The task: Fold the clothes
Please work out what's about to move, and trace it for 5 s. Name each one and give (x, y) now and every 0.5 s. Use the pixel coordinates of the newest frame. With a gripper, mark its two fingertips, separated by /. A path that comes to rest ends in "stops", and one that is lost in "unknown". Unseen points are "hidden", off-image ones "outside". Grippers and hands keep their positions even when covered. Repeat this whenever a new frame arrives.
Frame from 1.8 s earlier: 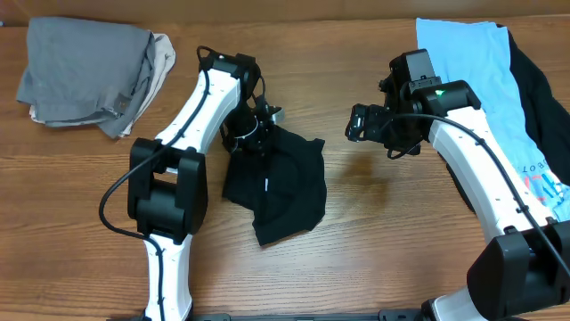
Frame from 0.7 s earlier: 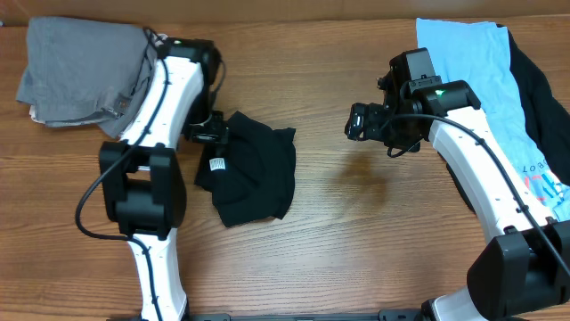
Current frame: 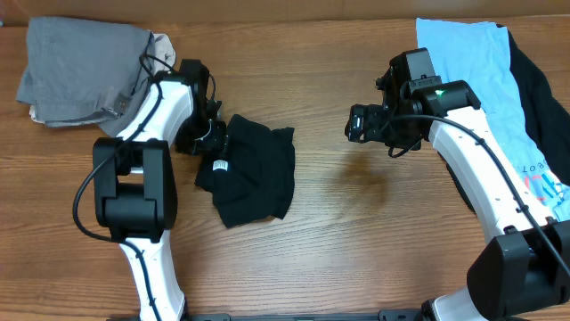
black garment with white tag: (249, 169) (247, 164) (194, 111) (141, 57) (92, 9) (87, 57) (83, 79) stops
robot's left gripper: (200, 154)/(226, 155) (221, 143)/(222, 143) (184, 39)/(185, 38) (76, 3)/(77, 1) outside (63, 81)/(63, 80) (20, 129)/(42, 89) (25, 53)/(62, 25) (55, 24)/(99, 2) stops
robot's right gripper: (349, 139)/(391, 141) (349, 139)/(391, 141) (349, 139)/(391, 141) (349, 139)/(390, 141) (349, 141)/(390, 144) (349, 144)/(390, 147) (347, 136)/(388, 139) (361, 100)/(409, 97) (395, 122)/(451, 112) (405, 118)/(464, 110) (414, 156)/(466, 151)

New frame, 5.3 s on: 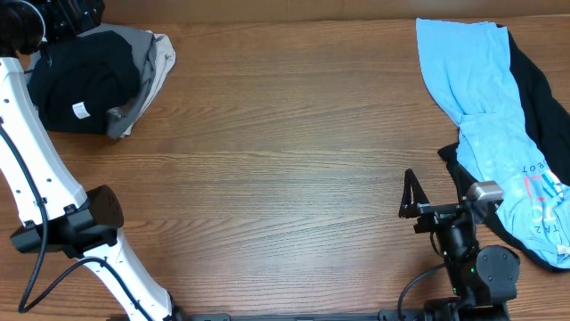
robot's left gripper: (55, 24)/(99, 2) (55, 24)/(99, 2) (55, 24)/(99, 2) (55, 24)/(99, 2) (55, 24)/(99, 2) (59, 30)/(102, 8) (108, 113)/(158, 97) (110, 117)/(170, 122) (128, 177)/(181, 174) (140, 191)/(188, 187) (140, 191)/(189, 187)
robot's right gripper: (407, 174)/(455, 169) (409, 176)/(458, 172) (406, 182)/(452, 180) stops

